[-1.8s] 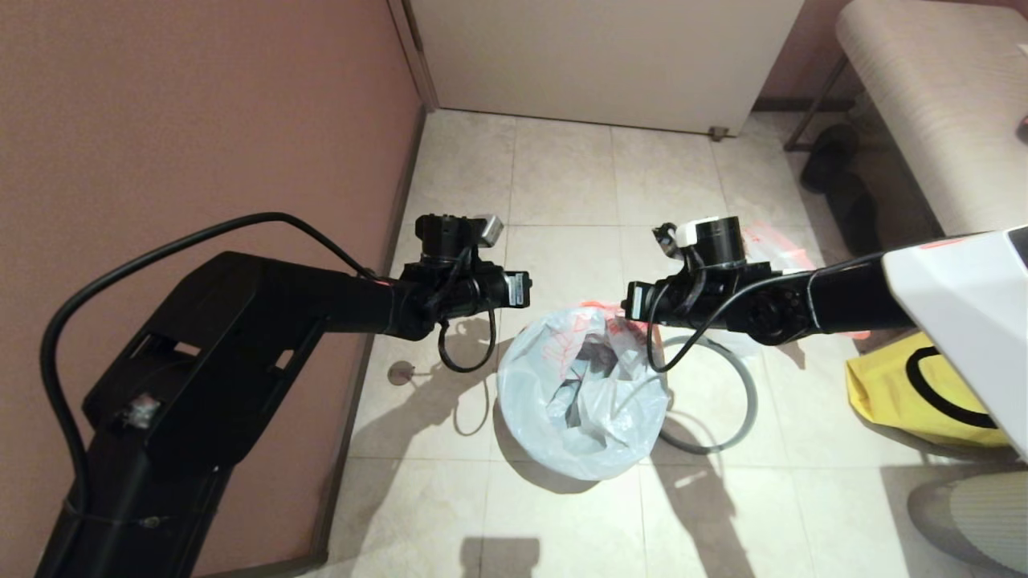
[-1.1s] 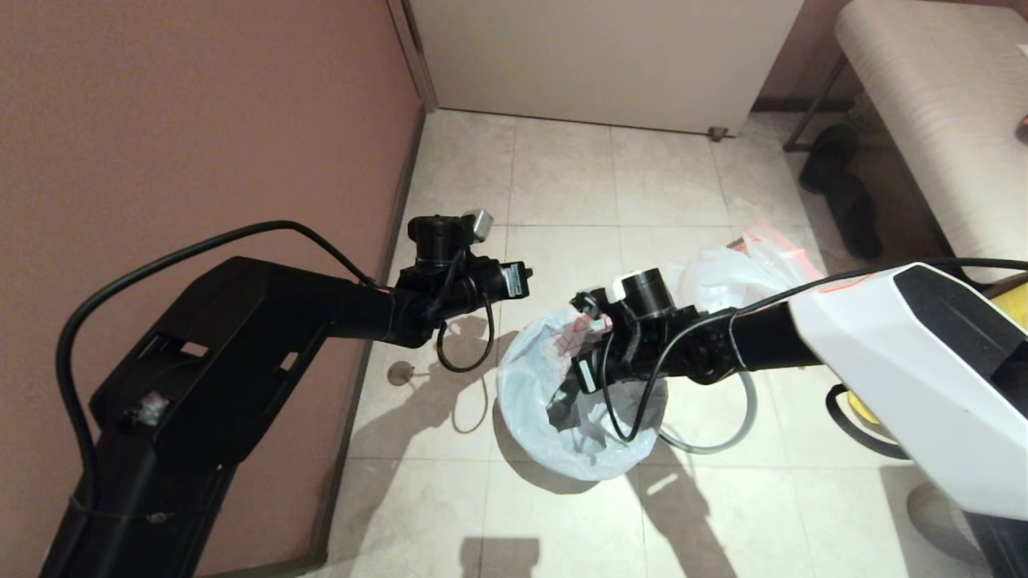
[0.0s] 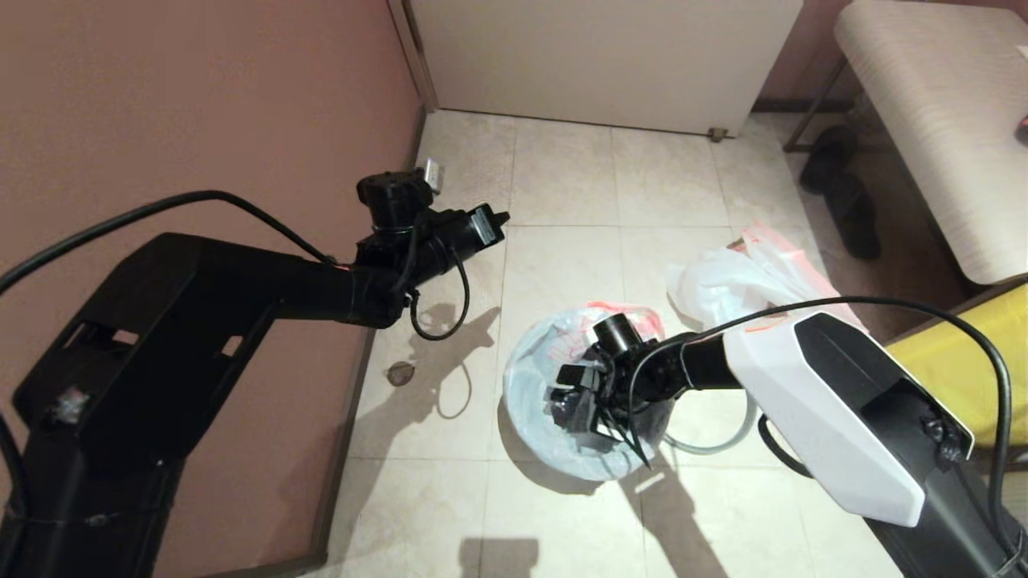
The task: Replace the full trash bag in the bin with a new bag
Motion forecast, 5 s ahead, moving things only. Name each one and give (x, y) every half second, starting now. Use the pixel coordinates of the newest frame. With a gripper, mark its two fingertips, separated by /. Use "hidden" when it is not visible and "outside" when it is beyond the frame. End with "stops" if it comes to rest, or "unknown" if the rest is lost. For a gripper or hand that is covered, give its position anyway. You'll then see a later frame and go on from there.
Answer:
black trash bin: (585, 395) (585, 399) (586, 406) (578, 399) (574, 399) (572, 400) (548, 401) (507, 400) (569, 431) (580, 417) (597, 444)
white trash bag with red print: (586, 392) (588, 396) (588, 406) (578, 395) (574, 396) (572, 398) (548, 400) (507, 398) (615, 435) (598, 366) (607, 405)
robot's left gripper: (502, 218)/(503, 217) (535, 210)/(536, 209) (543, 207)/(544, 207) (539, 192)/(540, 191) (562, 168)/(563, 167) (571, 154)/(572, 153) (570, 180)/(571, 180) (569, 208)/(570, 208) (575, 233)/(576, 233) (586, 258)/(587, 258) (580, 254)/(581, 254)
robot's right gripper: (601, 408)/(601, 407) (577, 417)/(577, 415) (588, 427)/(588, 426) (556, 377)/(556, 376) (627, 280)/(628, 280) (716, 326)/(718, 326) (640, 381)/(641, 381) (597, 373)/(598, 373) (689, 386)/(690, 386) (664, 362)/(665, 362) (638, 402)/(639, 402)

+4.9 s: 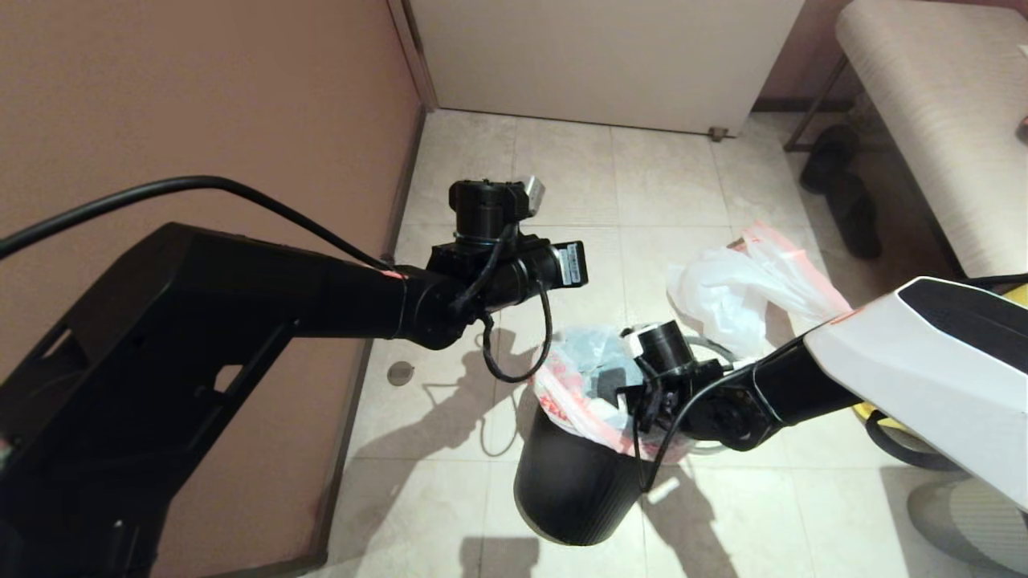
black trash bin: (596, 437) (606, 495) (589, 505) (572, 511) (572, 511) (566, 509) (499, 491) (508, 487) stops
white trash bag with red print: (607, 392) (609, 493) (590, 506) (572, 512) (572, 512) (566, 511) (498, 492) (508, 488) stops
robot's left gripper: (579, 255)/(580, 254) (574, 246)/(575, 246) (574, 244)/(575, 244) (571, 240)/(573, 240) (564, 234)/(565, 233) (560, 229)/(561, 229) (552, 237)/(553, 236) (502, 295)/(503, 295) (446, 364)/(454, 375) (455, 381)/(478, 416) (464, 398)/(480, 424)
robot's right gripper: (639, 395)/(640, 395) (624, 441)/(626, 440) (625, 429)/(627, 428) (726, 428)/(727, 427) (718, 496)/(719, 495) (674, 529)/(675, 528) (594, 466)/(595, 466) (657, 396)/(658, 396) (673, 378)/(675, 378) (678, 374)/(679, 373) (678, 370)/(679, 370)

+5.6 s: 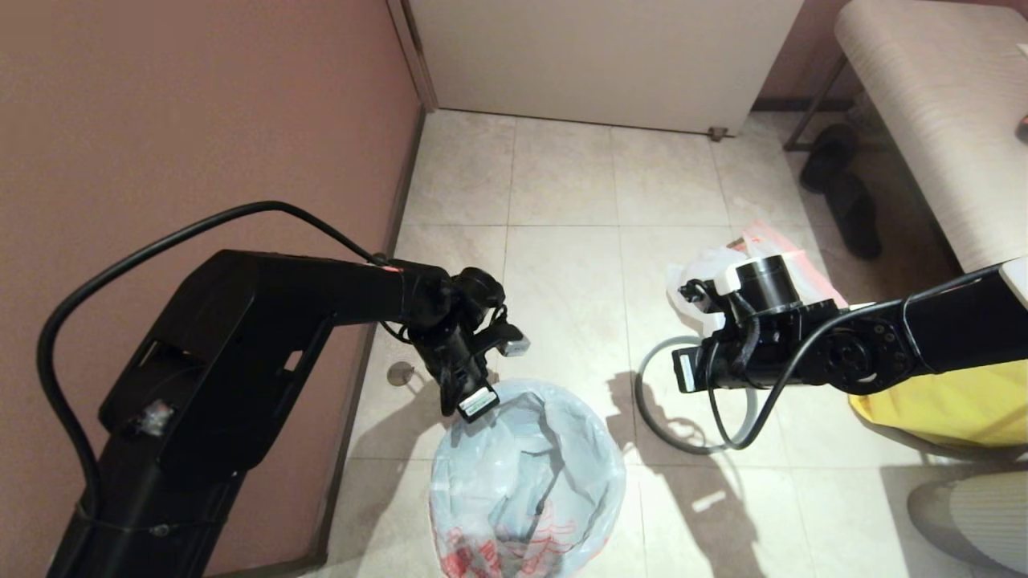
black trash bin: (527, 482) (523, 431) (535, 377) stops
white trash bag with red print: (527, 483) (523, 431) (535, 376) stops
gray bin rim ring: (697, 395) (697, 395) (697, 395) (697, 395) (697, 395) (697, 395) (697, 395) (697, 395) (697, 395) (713, 409) (753, 455)
robot's left gripper: (474, 406)/(475, 407) (467, 358)/(468, 359) (470, 319)/(475, 323) (457, 310)/(488, 332) (458, 287)/(493, 306) (527, 289)/(528, 290) (535, 293)/(536, 293) (541, 295)/(542, 296) (547, 298)/(548, 298) (551, 300)/(553, 301) (548, 317)/(549, 317)
robot's right gripper: (679, 367)/(680, 366) (679, 367)/(680, 366) (679, 369)/(680, 368) (680, 371)/(681, 371) (687, 375)/(688, 375) (729, 380)/(731, 380) (760, 409)/(761, 409) (747, 412)/(773, 405) (744, 416)/(784, 407) (757, 441)/(791, 432) (779, 456)/(780, 456)

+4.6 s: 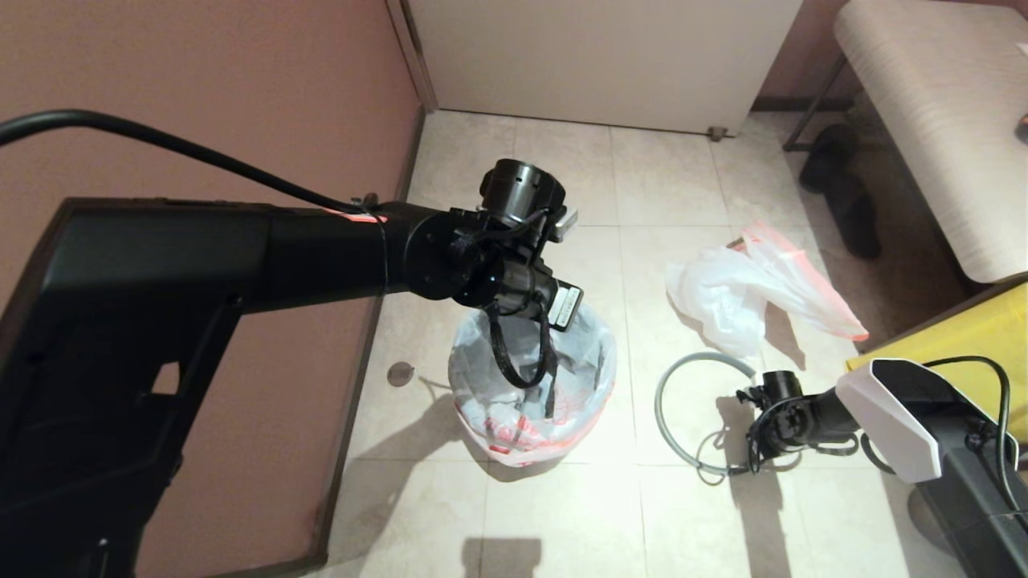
gray bin rim ring: (716, 413) (762, 466) (808, 519) (808, 519) (808, 519) (808, 519) (805, 519) (794, 514) (766, 494) stops
robot's right gripper: (762, 445)/(790, 437) (780, 458)/(781, 457) (774, 443)/(780, 442) (763, 446)/(796, 437) (768, 448)/(813, 434) (780, 461)/(827, 441) (767, 474)/(813, 450) (747, 461)/(793, 439) (705, 447)/(750, 425) (704, 414)/(752, 398) (765, 415)/(816, 400)

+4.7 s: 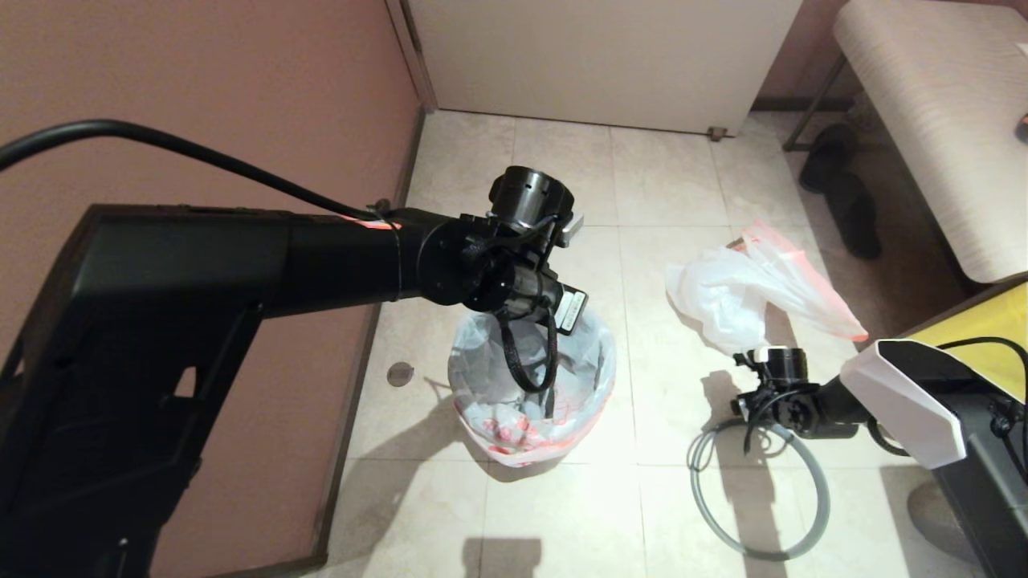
gray bin rim ring: (760, 490) (760, 490) (760, 490) (760, 490) (760, 490) (760, 490) (784, 542) stops
robot's right gripper: (733, 402)/(784, 390) (773, 414)/(825, 400) (790, 438)/(840, 418) (801, 446)/(849, 424) (803, 462)/(850, 440) (821, 486)/(837, 477) (831, 498)/(832, 497) (814, 492)/(836, 482) (806, 500)/(843, 483) (807, 516)/(849, 496) (818, 514)/(842, 503)

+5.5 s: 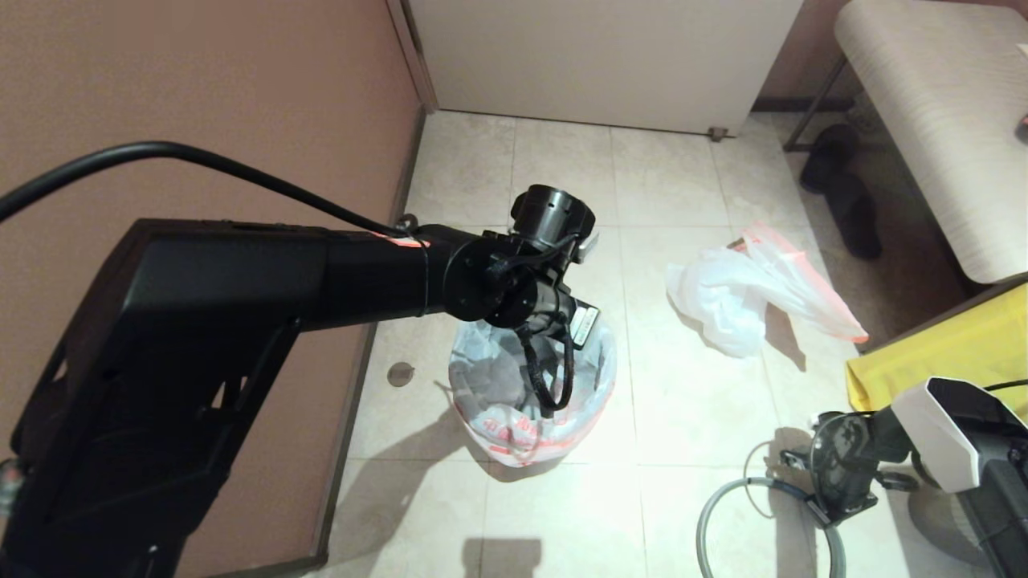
gray bin rim ring: (771, 552) (744, 487) (716, 421) (739, 300) (663, 233) (576, 270) (525, 341) (514, 363) (514, 364) (519, 356) (523, 347)
robot's left gripper: (564, 315)/(565, 316) (565, 316)/(566, 316) (553, 301)/(554, 302) (552, 271)/(553, 271) (543, 245)/(545, 245) (529, 229)/(530, 230) (510, 220)/(511, 220) (506, 217)/(507, 218) (508, 221)/(509, 221) stops
robot's right gripper: (833, 521)/(835, 520) (821, 481)/(823, 480) (789, 408)/(791, 408) (820, 294)/(823, 294) (783, 203)/(786, 203) (659, 286)/(661, 285) (607, 343)/(609, 342) (599, 361)/(602, 361) (597, 353)/(600, 353) (608, 334)/(610, 334) (606, 352)/(608, 352)

